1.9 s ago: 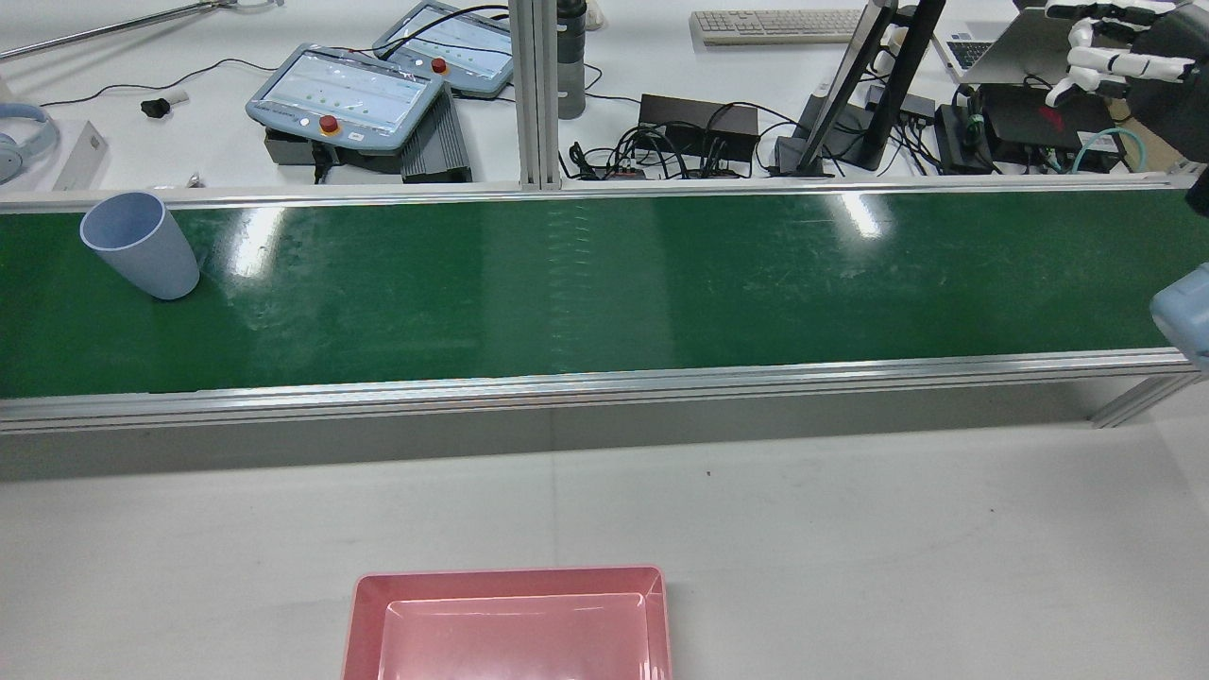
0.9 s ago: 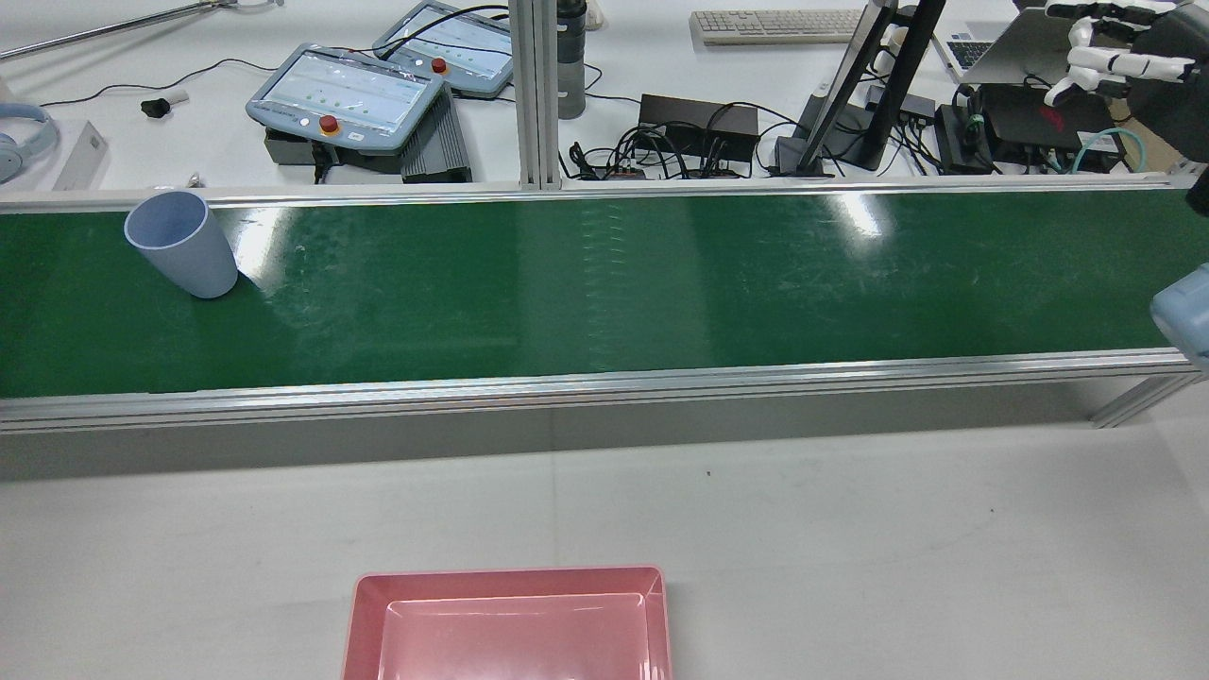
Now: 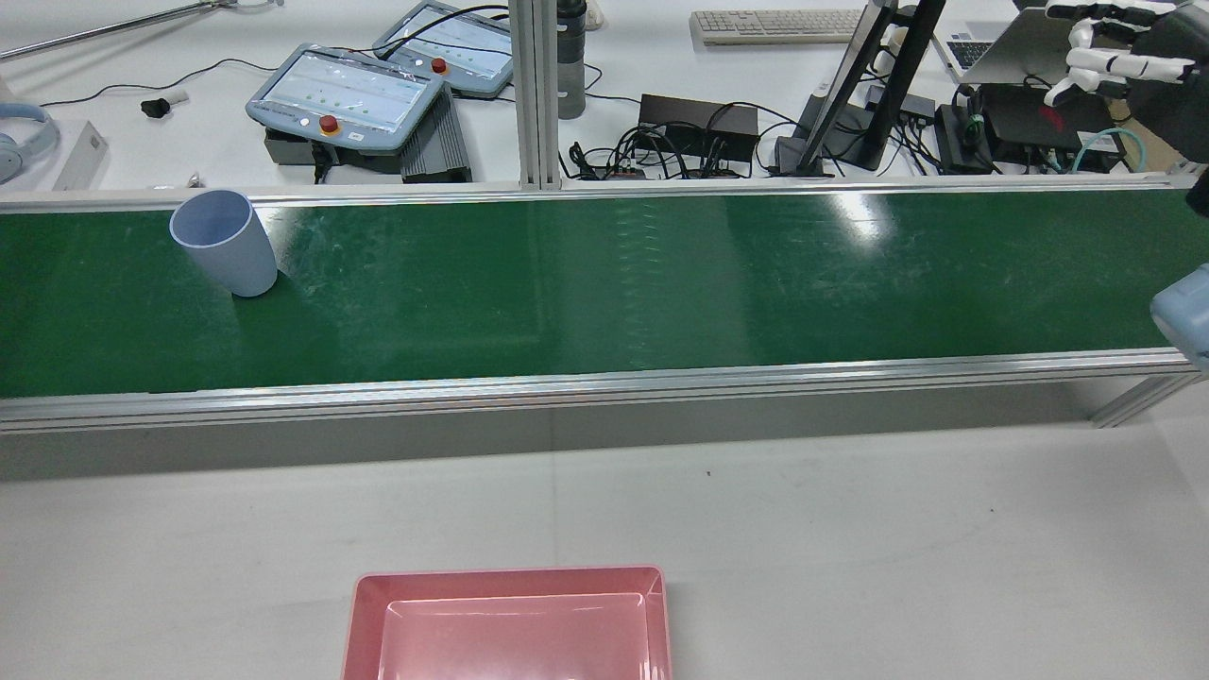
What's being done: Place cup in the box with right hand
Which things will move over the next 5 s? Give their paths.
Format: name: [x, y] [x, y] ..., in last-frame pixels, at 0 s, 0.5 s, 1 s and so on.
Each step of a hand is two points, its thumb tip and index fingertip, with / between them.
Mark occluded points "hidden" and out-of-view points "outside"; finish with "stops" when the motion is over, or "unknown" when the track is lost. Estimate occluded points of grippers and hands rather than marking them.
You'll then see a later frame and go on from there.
light blue plastic cup: [225, 242] [247, 242] [269, 240] [291, 240] [314, 240] [334, 239] [355, 238] [377, 238] [399, 237] [422, 236] [444, 235]

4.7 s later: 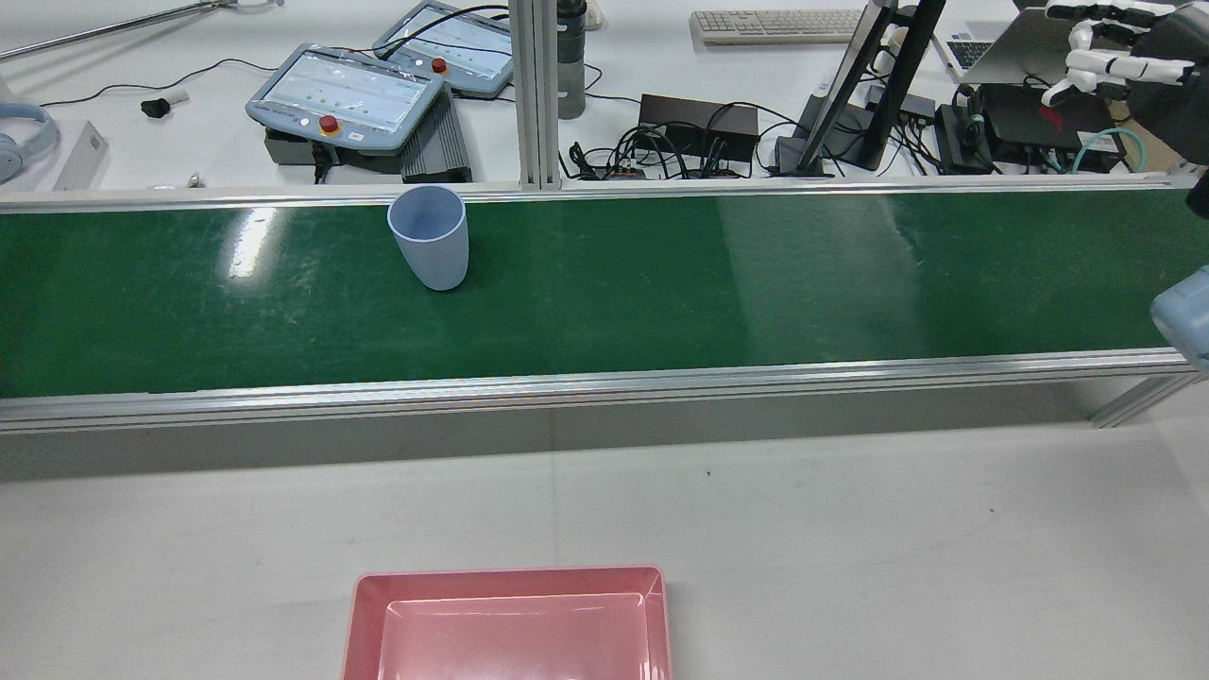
light blue plastic cup: [431, 236] [453, 235] [474, 234] [494, 234] [516, 233] [538, 232] [559, 232] [581, 231] [602, 230] [622, 230] [643, 230]
five-fingered robot hand: [1043, 104]/[1073, 45] [1041, 104]/[1072, 45] [1040, 104]/[1070, 46] [1038, 86]/[1054, 46] [998, 76]/[994, 26] [941, 124]/[915, 27] [904, 172]/[865, 60] [867, 211]/[832, 91] [829, 223]/[801, 108] [790, 224]/[772, 119] [756, 227]/[746, 130]

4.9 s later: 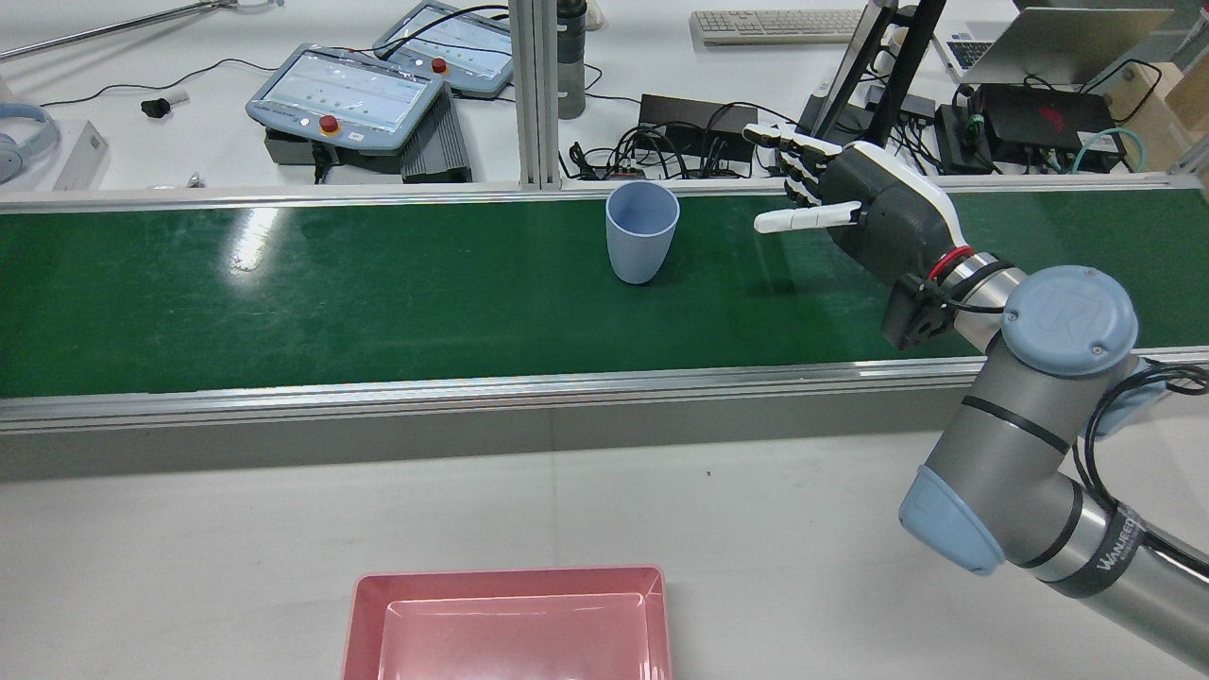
light blue plastic cup: [640, 230] [661, 229] [681, 229] [701, 229] [721, 229] [741, 229] [760, 227] [777, 226] [789, 228] [783, 208] [746, 189]
five-fingered robot hand: [756, 225]/[746, 128] [758, 243]/[747, 140] [755, 258]/[745, 152] [748, 263]/[738, 159] [747, 266]/[738, 161] [746, 268]/[737, 162] [745, 269]/[737, 165] [747, 259]/[739, 167] [751, 246]/[741, 179] [740, 231]/[725, 173] [704, 230]/[679, 165]

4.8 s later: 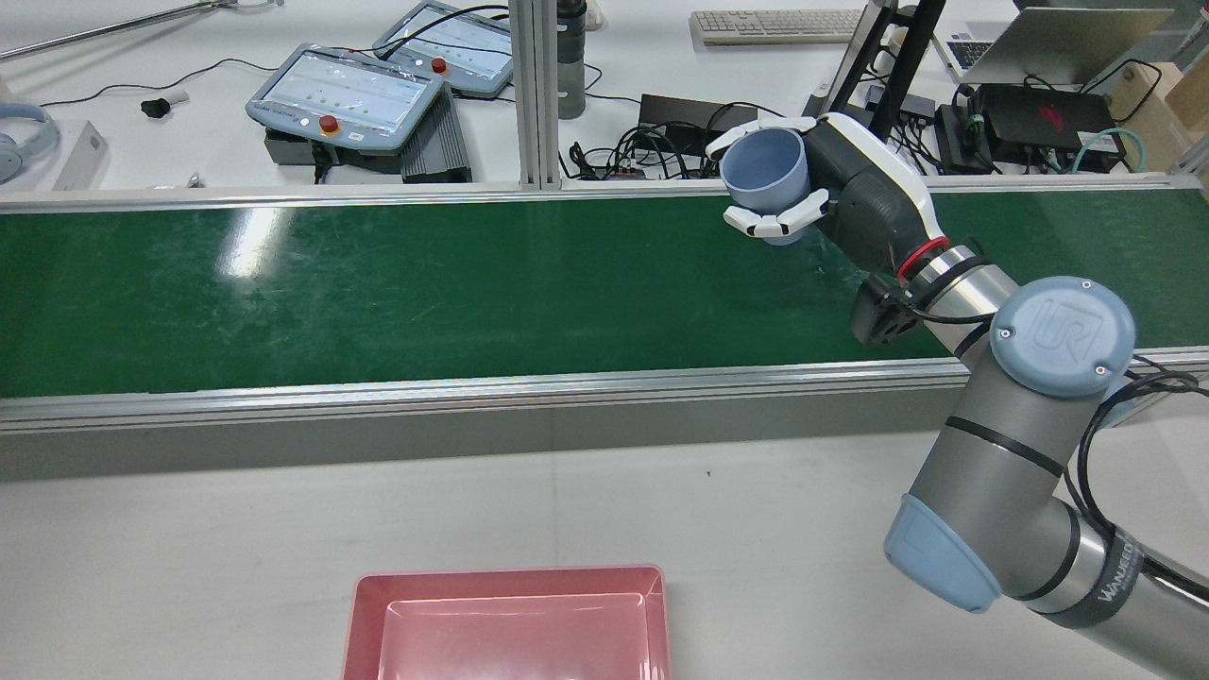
light blue plastic cup: [771, 181] [700, 212] [629, 381] [613, 484] [597, 587] [585, 599] [574, 610] hidden hidden [592, 673] [597, 661]
five-fingered robot hand: [725, 213]/[707, 151] [665, 268]/[628, 199] [611, 443]/[554, 387] [600, 545]/[539, 494] [589, 648]/[525, 601] [577, 652]/[507, 555] [571, 657]/[491, 515] [603, 653]/[495, 492] [650, 528]/[547, 367] [793, 295]/[728, 155] [935, 155]/[909, 47]

